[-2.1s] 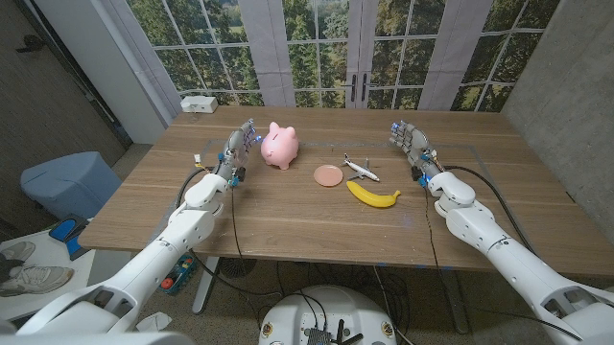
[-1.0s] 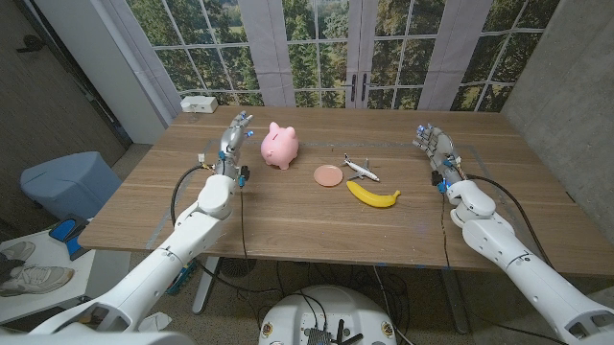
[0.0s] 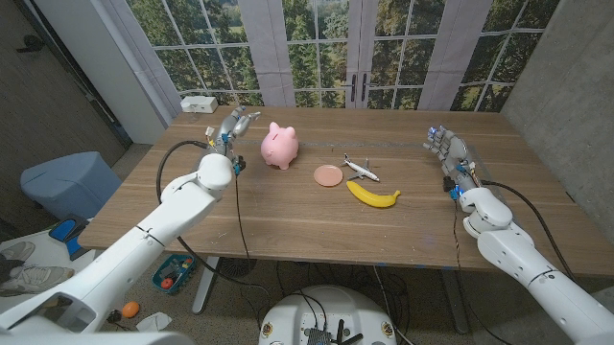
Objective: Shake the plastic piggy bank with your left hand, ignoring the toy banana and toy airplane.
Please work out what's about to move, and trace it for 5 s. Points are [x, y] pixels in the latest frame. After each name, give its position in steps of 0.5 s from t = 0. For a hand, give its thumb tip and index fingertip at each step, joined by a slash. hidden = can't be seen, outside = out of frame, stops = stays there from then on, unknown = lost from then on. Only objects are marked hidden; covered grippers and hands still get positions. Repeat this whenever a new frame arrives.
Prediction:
left robot hand: [260, 113]/[244, 108] [266, 116]/[247, 108] [272, 120]/[249, 108] [277, 124]/[254, 112] [279, 128]/[259, 116] [285, 133]/[264, 120] [289, 137]/[267, 123] [292, 141]/[270, 126] [294, 144]/[272, 128] stops
right robot hand: [441, 127]/[431, 130] [445, 128]/[434, 132] [448, 129]/[437, 133] [451, 131]/[440, 134] [454, 132]/[443, 136] [457, 134]/[445, 137] [460, 135]/[447, 139] stops

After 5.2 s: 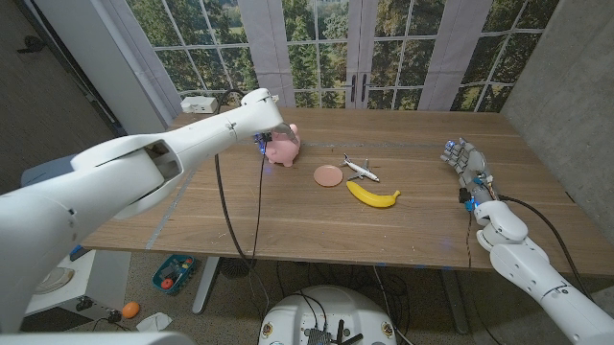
pink piggy bank: [281, 145] [279, 144] [278, 141] [277, 133] [276, 125] [279, 118] [282, 113] [285, 112] [288, 112] [291, 111] [298, 108]
left robot hand: [297, 145]/[274, 128] [295, 142]/[272, 127] [292, 137]/[270, 125] [292, 127]/[268, 117] [293, 122]/[266, 110] [294, 117]/[266, 104] [294, 113]/[267, 100] [294, 111]/[269, 100] [293, 109]/[271, 101] [292, 107]/[274, 102] [295, 102]/[280, 102]
right robot hand: [461, 139]/[448, 144] [461, 138]/[448, 144] [462, 138]/[448, 144] [463, 138]/[449, 142] [463, 138]/[448, 143] [459, 139]/[444, 144] [451, 138]/[436, 143] [441, 137]/[427, 142] [431, 136]/[417, 141] [423, 135]/[410, 140] [422, 136]/[409, 141]

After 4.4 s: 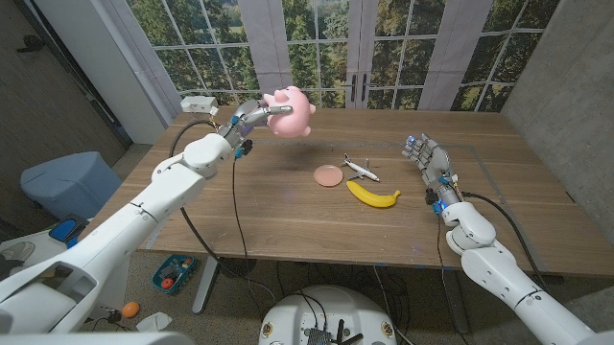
pink piggy bank: [290, 112] [297, 109] [300, 108] [302, 109] [304, 110] [300, 115] [284, 110] [269, 103] [265, 102] [274, 104] [287, 105]
left robot hand: [292, 108]/[272, 102] [294, 103]/[279, 102] [296, 101]/[282, 102] [297, 101]/[284, 104] [298, 102]/[286, 105] [301, 110]/[283, 108] [292, 107]/[266, 102] [281, 100]/[250, 95] [278, 99]/[246, 95] [284, 100]/[255, 95] [292, 101]/[269, 96]

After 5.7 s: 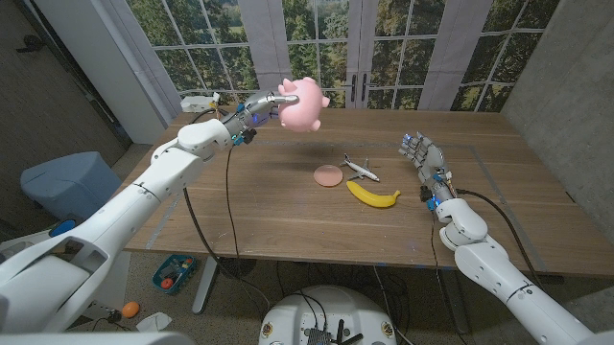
pink piggy bank: [301, 105] [299, 108] [296, 111] [288, 112] [274, 105] [268, 101] [271, 102] [286, 104] [298, 103] [301, 99] [300, 106]
left robot hand: [298, 98]/[283, 98] [298, 101]/[281, 99] [298, 104]/[278, 101] [295, 108]/[270, 99] [288, 104]/[258, 93] [284, 101]/[253, 89] [286, 101]/[256, 90] [295, 102]/[269, 92] [299, 98]/[279, 94] [296, 92]/[283, 93] [299, 99]/[281, 97]

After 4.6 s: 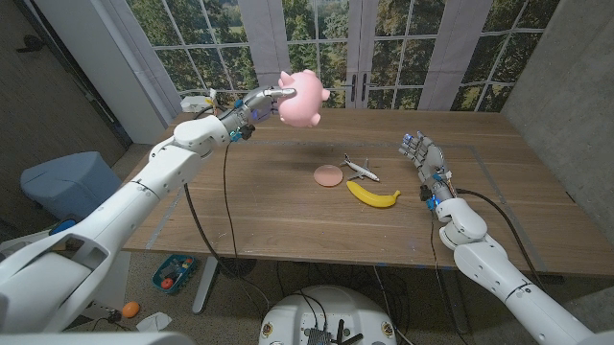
pink piggy bank: [301, 99] [299, 108] [290, 113] [275, 106] [269, 102] [276, 105] [290, 104] [301, 102] [299, 95] [293, 102] [286, 110]
left robot hand: [296, 91]/[283, 93] [300, 101]/[281, 98] [298, 109]/[273, 99] [291, 106]/[261, 91] [288, 103]/[257, 88] [291, 105]/[262, 90] [296, 102]/[273, 92] [300, 96]/[282, 93] [293, 87]/[281, 89] [295, 98]/[275, 92] [297, 108]/[270, 95]

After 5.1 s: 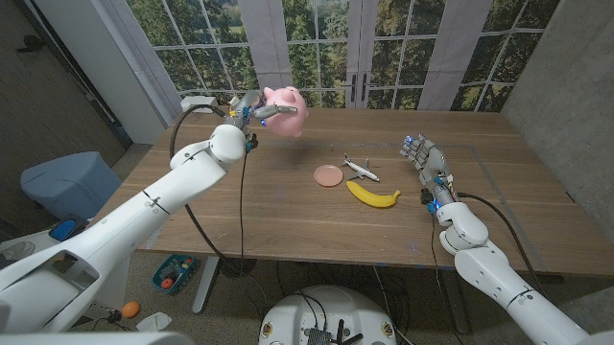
pink piggy bank: [285, 111] [268, 101] [265, 100] [279, 104] [295, 106] [301, 98] [296, 97] [286, 100] [275, 102] [264, 97] [266, 100]
left robot hand: [297, 110]/[269, 96] [287, 103]/[256, 86] [285, 102]/[252, 84] [292, 103]/[264, 90] [300, 101]/[277, 94] [298, 92]/[281, 90] [294, 92]/[278, 88] [294, 99]/[270, 87] [292, 105]/[262, 85] [285, 102]/[252, 81] [285, 102]/[253, 84]

